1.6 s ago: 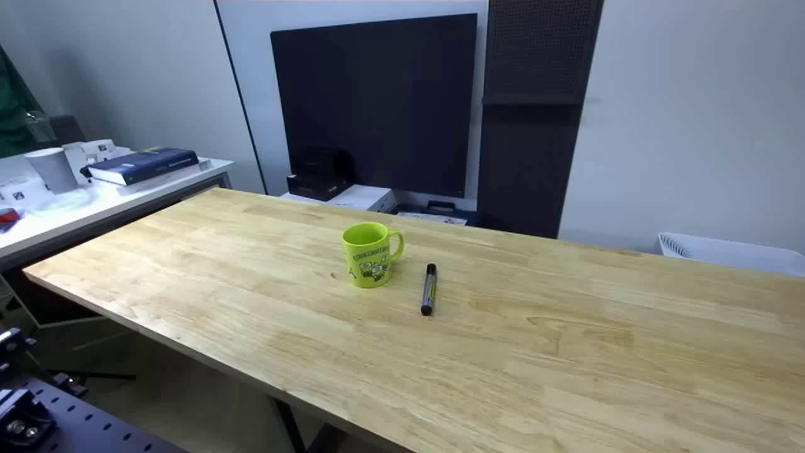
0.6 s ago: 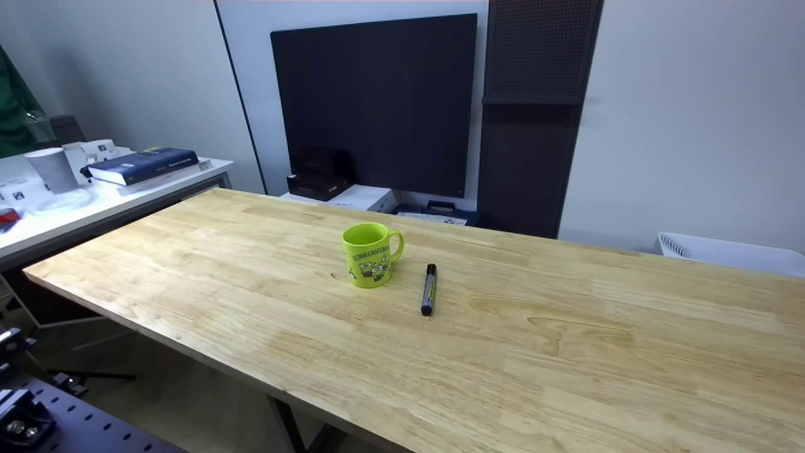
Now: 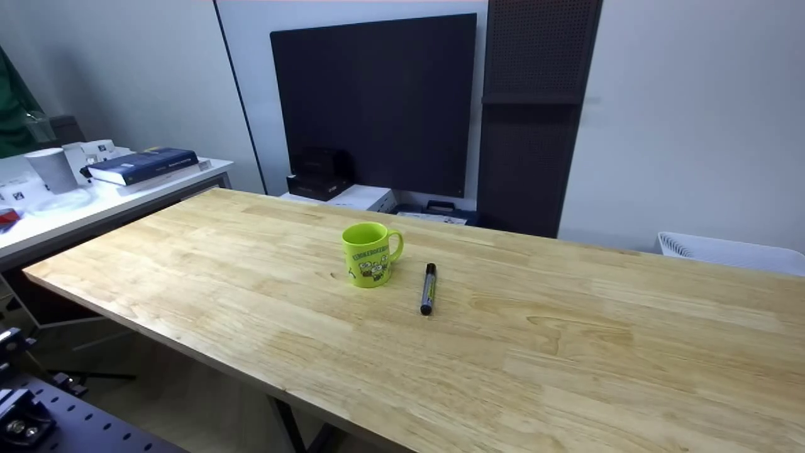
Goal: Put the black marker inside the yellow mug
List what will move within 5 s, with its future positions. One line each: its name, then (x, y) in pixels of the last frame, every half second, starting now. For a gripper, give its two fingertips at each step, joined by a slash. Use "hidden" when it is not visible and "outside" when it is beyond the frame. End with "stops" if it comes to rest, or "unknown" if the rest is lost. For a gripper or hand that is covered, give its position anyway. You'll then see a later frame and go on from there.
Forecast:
gripper: outside outside (384, 51)/(319, 51) (475, 147)/(402, 143) (512, 147)/(438, 155) (502, 194)/(444, 200) (474, 211)/(421, 210) (444, 240)/(390, 239) (441, 254)/(387, 254) (464, 281)/(409, 277) (471, 295)/(421, 289)

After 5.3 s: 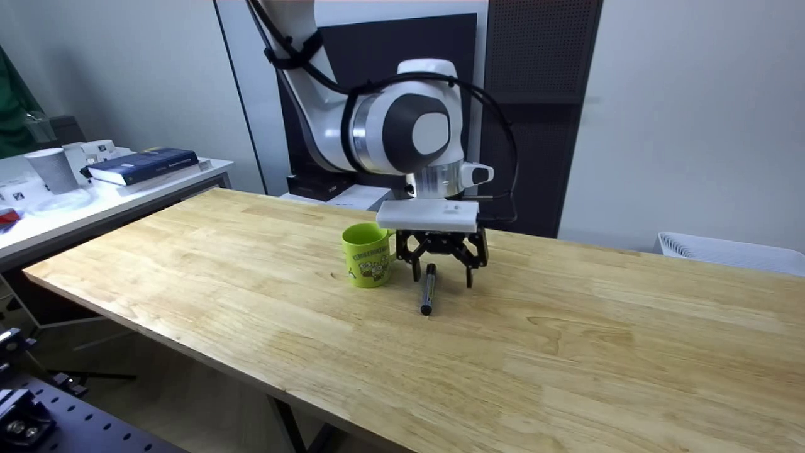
black marker: (429, 289) (433, 289) (423, 270) (406, 240) (371, 200) (338, 188) (327, 198) (342, 207) (341, 210) (331, 215) (328, 220)
gripper: (469, 285)/(421, 280) (452, 286)/(425, 284) (441, 286)/(431, 285) (425, 255)/(414, 254) (382, 188)/(371, 188) (361, 182)/(350, 181) (334, 199)/(323, 194) (359, 211)/(349, 207) (352, 213)/(342, 209) (345, 218)/(335, 213) (336, 227)/(327, 222)

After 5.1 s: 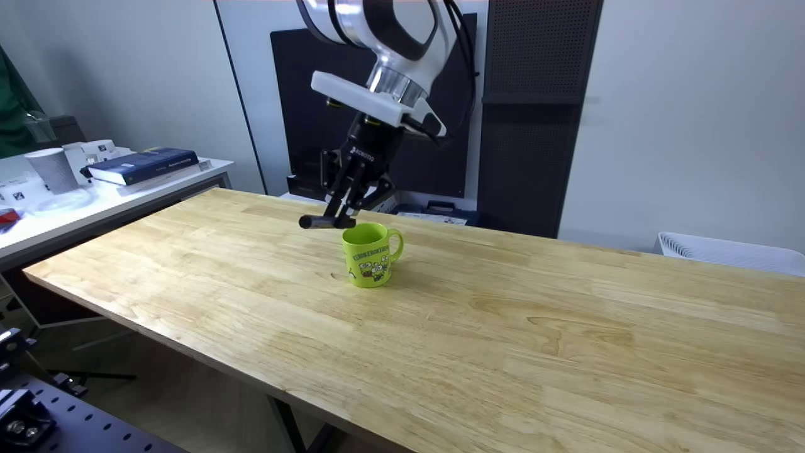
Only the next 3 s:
black marker: (328, 221) (339, 225) (348, 228) (357, 240) (363, 251) stops
gripper: (339, 228)/(330, 223) (363, 234)/(353, 228) (361, 235)/(352, 230) (362, 233)/(352, 227) (373, 225)/(344, 208) (396, 204)/(353, 193) (394, 176)/(349, 176)

